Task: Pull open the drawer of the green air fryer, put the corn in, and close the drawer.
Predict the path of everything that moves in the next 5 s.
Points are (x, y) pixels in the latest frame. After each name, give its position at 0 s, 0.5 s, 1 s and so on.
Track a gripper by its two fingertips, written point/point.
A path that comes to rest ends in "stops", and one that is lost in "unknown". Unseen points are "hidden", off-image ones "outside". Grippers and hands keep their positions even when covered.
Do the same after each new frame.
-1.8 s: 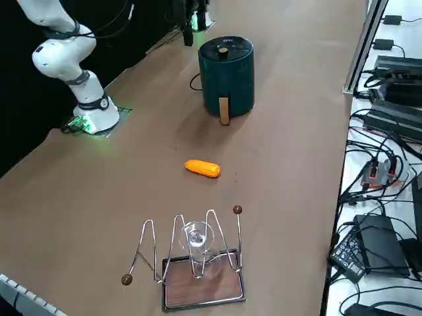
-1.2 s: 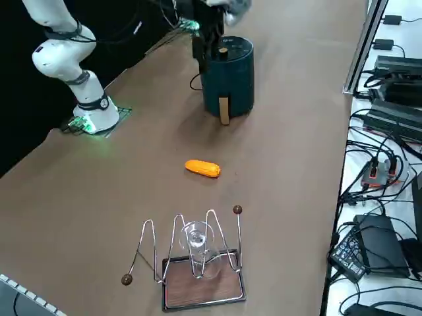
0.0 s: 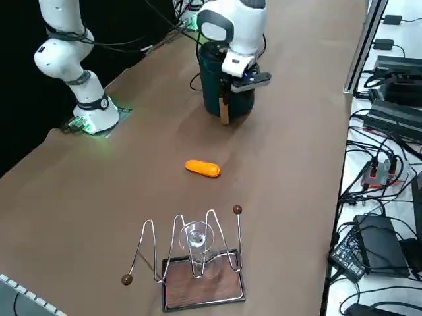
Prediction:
green air fryer drawer with wooden handle: (228, 101) (228, 101) (228, 101) (228, 101) (228, 101) (228, 101) (228, 101) (228, 101) (228, 105) (228, 110) (228, 113)
gripper: (229, 102)/(251, 97) (223, 100)/(246, 98) (213, 100)/(236, 99) (212, 99)/(235, 100) (212, 100)/(235, 100) (215, 101)/(238, 101) (218, 102)/(239, 102) (223, 103)/(234, 103) (223, 104)/(234, 104) (221, 112)/(233, 112) (220, 122)/(232, 122)

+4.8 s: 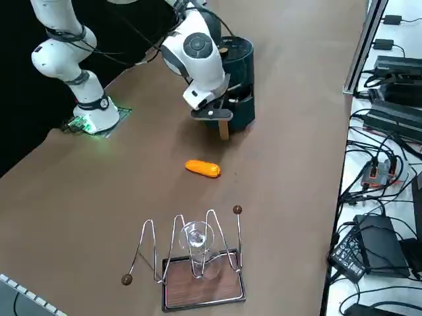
yellow corn cob: (202, 169) (202, 169) (202, 169) (202, 169) (202, 169) (202, 169) (202, 169) (206, 158) (212, 142) (220, 118) (226, 101)
gripper: (221, 118)/(233, 118) (220, 124)/(232, 124) (219, 124)/(239, 124) (211, 130)/(236, 128) (200, 146)/(223, 134) (195, 165)/(212, 148) (199, 175)/(215, 158) (204, 176)/(214, 164) (213, 147)/(221, 136) (224, 113)/(232, 103) (228, 109)/(235, 99)

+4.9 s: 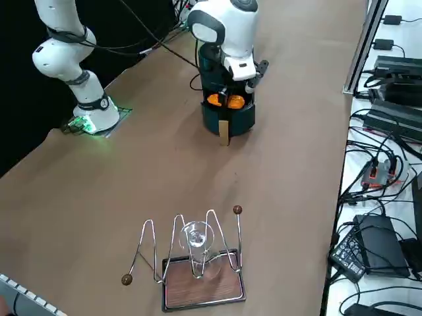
gripper: (228, 108)/(235, 98) (228, 109)/(235, 99) (229, 108)/(235, 97) (228, 109)/(238, 92) (220, 116)/(234, 100) (210, 127)/(232, 115) (208, 135)/(233, 128) (211, 133)/(235, 130) (215, 129)/(239, 129) (217, 128)/(240, 128) (223, 128)/(234, 128)

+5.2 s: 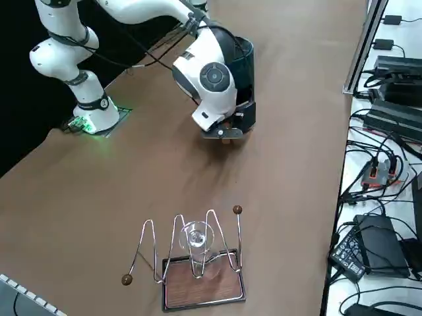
green air fryer drawer with wooden handle: (229, 115) (229, 108) (229, 105) stops
gripper: (223, 125)/(235, 125) (226, 117)/(238, 116) (227, 112)/(239, 111) (228, 110)/(239, 109) (228, 108)/(239, 107) (228, 107)/(239, 107) (228, 107)/(240, 106) (225, 101)/(248, 98) (218, 92)/(242, 90) (213, 86)/(238, 80) (205, 78)/(228, 64)

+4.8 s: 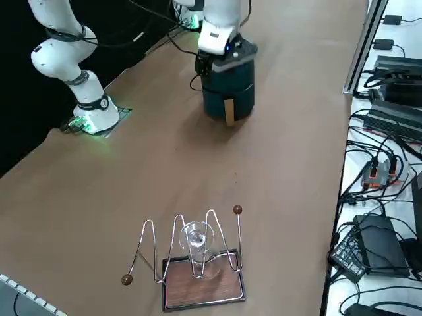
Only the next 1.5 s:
gripper: (209, 81)/(234, 70) (200, 74)/(219, 58) (202, 50)/(219, 32) (188, 42)/(204, 25)

